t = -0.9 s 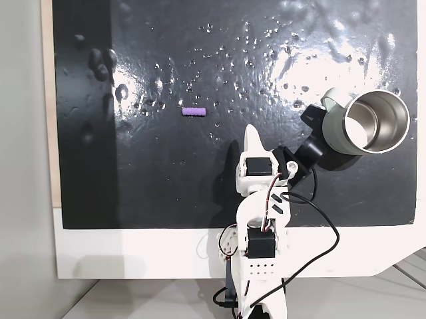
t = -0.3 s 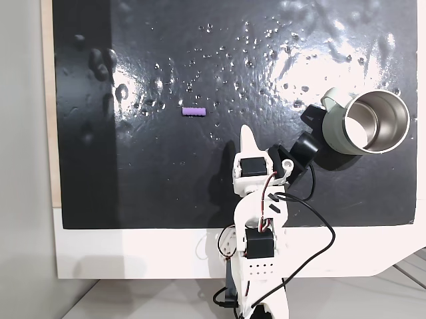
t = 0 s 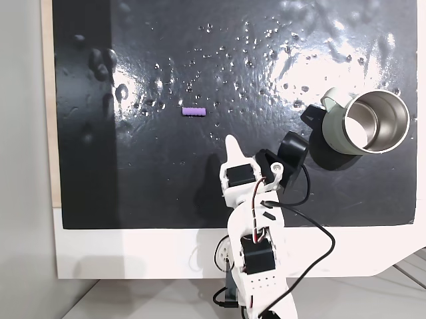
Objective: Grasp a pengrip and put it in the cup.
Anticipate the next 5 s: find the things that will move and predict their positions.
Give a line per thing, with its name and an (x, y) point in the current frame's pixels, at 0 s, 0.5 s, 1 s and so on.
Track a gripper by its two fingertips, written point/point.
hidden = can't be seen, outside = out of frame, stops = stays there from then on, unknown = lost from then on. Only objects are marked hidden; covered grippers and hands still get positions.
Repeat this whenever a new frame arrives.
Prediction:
purple pen grip: (194, 112) (194, 112) hidden hidden hidden hidden hidden hidden hidden (315, 86) (362, 112)
gripper: (235, 137)/(235, 137) (200, 129)/(200, 129) (191, 105)/(191, 99) (191, 115)/(201, 82) (194, 117)/(204, 88) (197, 122)/(203, 99) (195, 123)/(195, 121) (184, 106)/(185, 105) (198, 94)/(198, 92) (320, 88)/(321, 87) (385, 113)/(386, 112)

